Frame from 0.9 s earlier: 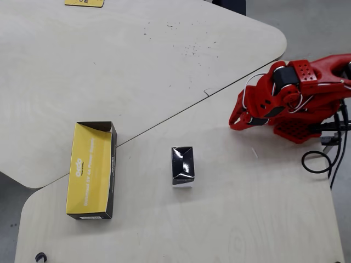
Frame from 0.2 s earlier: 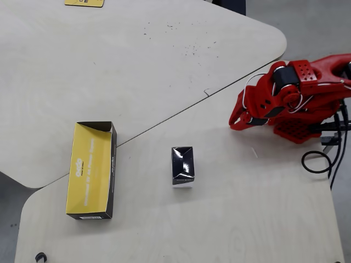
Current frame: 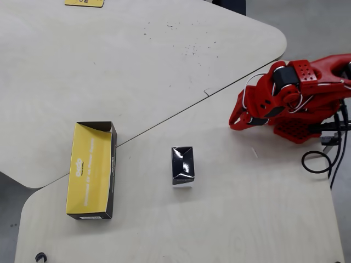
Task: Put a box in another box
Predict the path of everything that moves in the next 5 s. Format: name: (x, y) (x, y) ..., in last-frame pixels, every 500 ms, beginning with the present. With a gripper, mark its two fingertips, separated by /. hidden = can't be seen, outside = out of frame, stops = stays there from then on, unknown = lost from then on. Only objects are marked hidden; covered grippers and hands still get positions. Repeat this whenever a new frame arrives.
gripper: (231, 126)/(231, 126) (231, 126)/(231, 126) (231, 126)/(231, 126) (231, 126)/(231, 126) (231, 126)/(231, 126) (231, 126)/(231, 126) (230, 127)/(230, 128) (214, 98)/(209, 104) (204, 139)/(177, 139) (203, 162)/(169, 166) (198, 160)/(168, 165)

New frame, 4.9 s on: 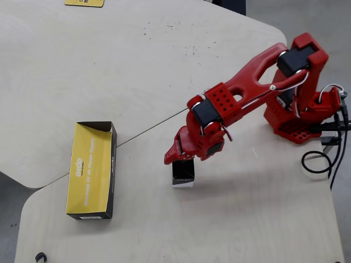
small black and white box: (183, 167) (185, 169) (163, 152) (138, 151) (110, 159) (95, 167) (98, 172) stops
gripper: (200, 160)/(168, 165) (194, 164)/(176, 167) (181, 148)/(164, 150) (130, 147)/(112, 148) (107, 158)/(91, 161) (96, 156)/(77, 158) (107, 156)/(79, 162) (164, 142)/(142, 161) (229, 123)/(226, 135) (234, 128)/(234, 128) (232, 130)/(232, 130)

